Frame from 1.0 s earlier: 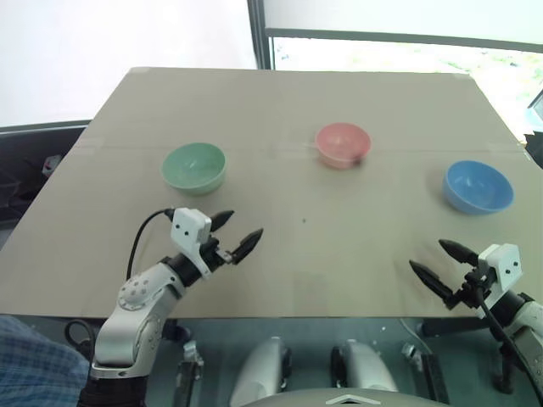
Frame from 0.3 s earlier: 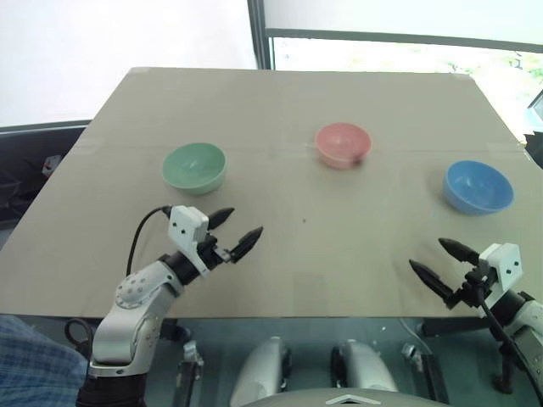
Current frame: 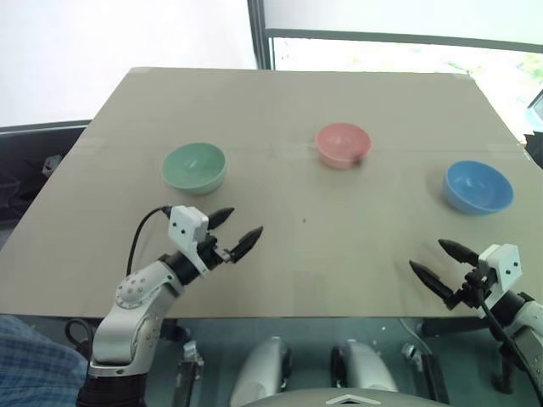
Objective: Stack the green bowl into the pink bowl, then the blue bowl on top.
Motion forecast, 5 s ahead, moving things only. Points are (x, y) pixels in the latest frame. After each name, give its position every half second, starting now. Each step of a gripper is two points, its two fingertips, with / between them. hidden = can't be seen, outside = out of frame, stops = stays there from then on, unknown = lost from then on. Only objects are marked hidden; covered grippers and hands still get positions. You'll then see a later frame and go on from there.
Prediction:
pink bowl: (342, 145) (342, 145) (342, 143) (341, 139) (340, 135) (329, 164) (318, 192) (311, 209) stops
green bowl: (192, 169) (192, 169) (192, 169) (192, 169) (192, 169) (192, 169) (192, 169) (192, 169) (192, 169) (192, 169) (181, 166)
left gripper: (234, 208)/(263, 226) (239, 201)/(267, 221) (240, 194)/(268, 217) (244, 195)/(274, 220) (248, 196)/(279, 223) (249, 193)/(279, 221) (250, 190)/(280, 218) (232, 179)/(264, 203) (187, 172)/(218, 187) (190, 176)/(222, 195) (199, 176)/(212, 183)
right gripper: (439, 240)/(409, 260) (403, 190)/(377, 215) (355, 143)/(339, 169) (345, 147)/(334, 163) (337, 150)/(331, 158) (328, 172)/(325, 193) (320, 194)/(320, 229) (334, 175)/(327, 218) (431, 142)/(409, 175) (440, 147)/(415, 177) (438, 153)/(415, 187)

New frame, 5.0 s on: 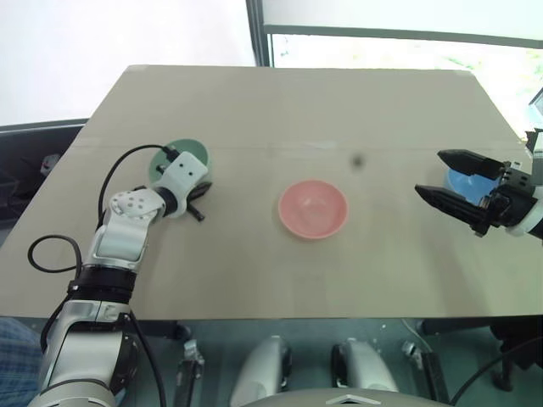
green bowl: (181, 166) (196, 161) (293, 131) (310, 194) (311, 203) stops
blue bowl: (478, 187) (478, 187) (478, 187) (478, 187) (478, 187) (478, 187) (478, 187) (475, 182) (414, 170) (321, 172) (305, 201)
left gripper: (199, 176)/(212, 183) (211, 174)/(226, 181) (295, 156)/(306, 169) (329, 196)/(319, 222) (326, 178)/(318, 218) (271, 160)/(280, 189) (229, 157)/(238, 187) (218, 164)/(229, 195) (212, 163)/(223, 193) (214, 164)/(225, 194) (220, 168)/(231, 197)
right gripper: (438, 153)/(415, 187) (440, 151)/(417, 187) (433, 152)/(412, 189) (436, 154)/(412, 191) (439, 159)/(412, 191) (452, 176)/(424, 204) (462, 196)/(444, 211) (454, 193)/(447, 201) (397, 189)/(388, 198) (325, 183)/(315, 201) (334, 169)/(326, 200)

